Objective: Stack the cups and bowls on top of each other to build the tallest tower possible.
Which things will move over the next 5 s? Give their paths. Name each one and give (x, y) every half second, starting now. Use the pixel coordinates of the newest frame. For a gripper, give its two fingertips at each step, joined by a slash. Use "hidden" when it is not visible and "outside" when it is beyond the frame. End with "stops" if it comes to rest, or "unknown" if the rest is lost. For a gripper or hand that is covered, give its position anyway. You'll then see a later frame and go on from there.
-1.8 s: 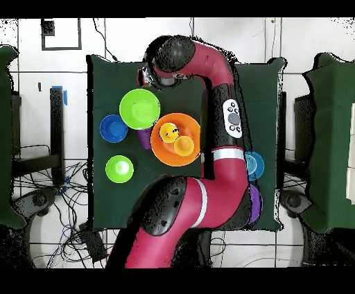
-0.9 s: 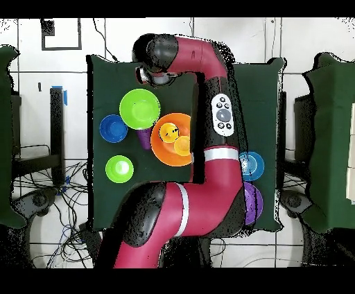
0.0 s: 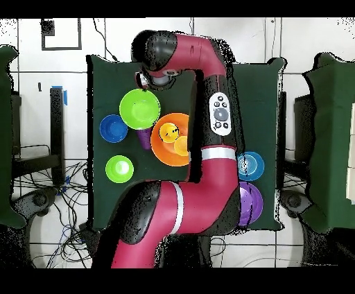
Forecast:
large green bowl: (140, 109) (140, 109) (140, 109) (140, 108) (139, 108) (137, 108) (136, 108) (136, 107) (134, 106) (134, 104) (135, 102)
gripper: (145, 89)/(156, 87) (146, 92)/(157, 90) (148, 91)/(158, 89) (149, 91)/(159, 89) (150, 93)/(161, 91) (148, 109)/(158, 108) (143, 116)/(152, 114) (142, 115)/(151, 113) (141, 109)/(151, 107) (141, 103)/(151, 101) (142, 97)/(152, 95)

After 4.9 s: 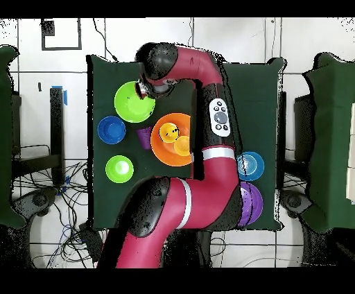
gripper: (142, 96)/(152, 94) (142, 93)/(152, 91) (144, 93)/(150, 91) (147, 89)/(147, 89) (147, 89)/(147, 89) (147, 90)/(147, 90) (147, 88)/(147, 88) (147, 88)/(147, 88) (147, 88)/(147, 88) (143, 90)/(152, 89) (143, 92)/(153, 89)

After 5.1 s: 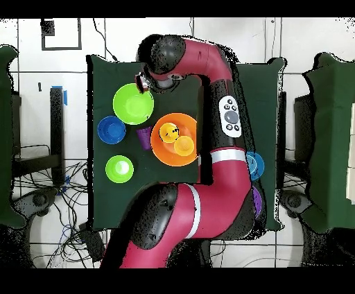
large green bowl: (133, 104) (133, 104) (133, 104) (133, 104) (133, 104) (133, 104) (134, 102) (134, 101) (135, 98) (135, 90) (134, 82)
gripper: (143, 91)/(153, 89) (144, 92)/(154, 90) (146, 89)/(156, 86) (146, 92)/(156, 90) (146, 95)/(156, 93) (146, 95)/(156, 93) (151, 94)/(151, 94) (151, 94)/(151, 94) (151, 93)/(151, 93) (152, 83)/(152, 83) (151, 75)/(151, 75)

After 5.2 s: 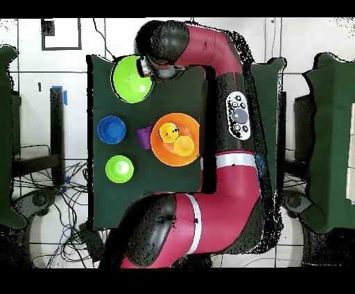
large green bowl: (133, 79) (132, 91) (135, 110) (130, 117) (123, 114) (123, 113) (126, 120) (125, 124) (136, 126) (150, 124) (157, 124)
gripper: (150, 73)/(150, 73) (151, 88)/(151, 88) (156, 107)/(156, 107) (151, 111)/(151, 111) (144, 107)/(144, 107) (147, 107)/(147, 107) (150, 114)/(150, 114) (149, 118)/(149, 118) (158, 119)/(158, 119) (173, 118)/(173, 118) (179, 116)/(179, 116)

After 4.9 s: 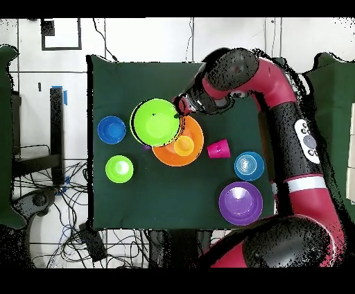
large green bowl: (156, 123) (159, 128) (162, 134) (168, 136) (171, 136) (170, 137) (169, 139) (169, 139) (172, 137) (177, 131) (177, 130)
gripper: (178, 116)/(178, 116) (181, 121)/(181, 121) (184, 125)/(184, 125) (189, 128)/(189, 128) (191, 128)/(191, 128) (190, 129)/(190, 129) (188, 131)/(188, 131) (188, 131)/(188, 131) (191, 129)/(191, 129) (196, 122)/(196, 122) (198, 120)/(198, 120)

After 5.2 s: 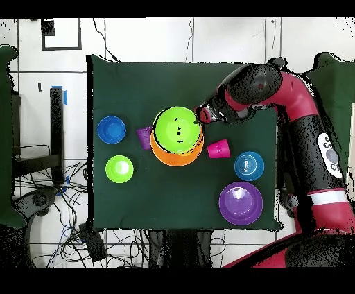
large green bowl: (177, 130) (174, 134) (173, 136) (174, 136) (176, 137) (179, 138) stops
gripper: (197, 121)/(197, 121) (192, 125)/(192, 125) (191, 128)/(191, 128) (192, 129)/(192, 129) (195, 129)/(195, 129) (197, 130)/(197, 130) (196, 131)/(196, 131) (196, 130)/(196, 130) (198, 129)/(198, 129) (200, 128)/(200, 128) (195, 126)/(195, 126)

